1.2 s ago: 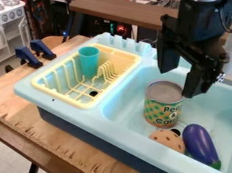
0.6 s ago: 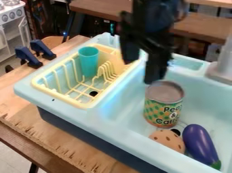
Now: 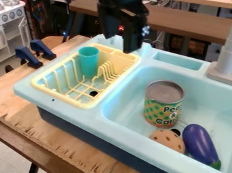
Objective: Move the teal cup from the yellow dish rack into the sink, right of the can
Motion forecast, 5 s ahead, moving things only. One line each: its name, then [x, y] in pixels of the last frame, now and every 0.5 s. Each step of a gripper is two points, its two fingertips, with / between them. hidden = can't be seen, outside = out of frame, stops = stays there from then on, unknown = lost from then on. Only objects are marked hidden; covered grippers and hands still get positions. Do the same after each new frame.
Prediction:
black robot gripper: [111, 37]/[129, 52] [88, 36]/[106, 46] [72, 38]/[90, 50] [68, 40]/[87, 50] [72, 42]/[92, 52] [77, 43]/[97, 53] [83, 45]/[102, 55] [87, 48]/[105, 57] [88, 51]/[102, 59] [89, 54]/[98, 60] [90, 58]/[94, 62]

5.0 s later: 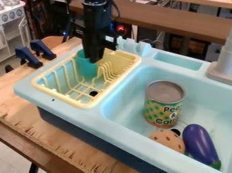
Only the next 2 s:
teal cup: [87, 63] [128, 33] [170, 35] [202, 74] [215, 93]
black robot gripper: [90, 58]/[94, 62] [132, 26]/[136, 30] [174, 27]/[179, 31] [204, 67]/[209, 73] [217, 87]/[222, 93]

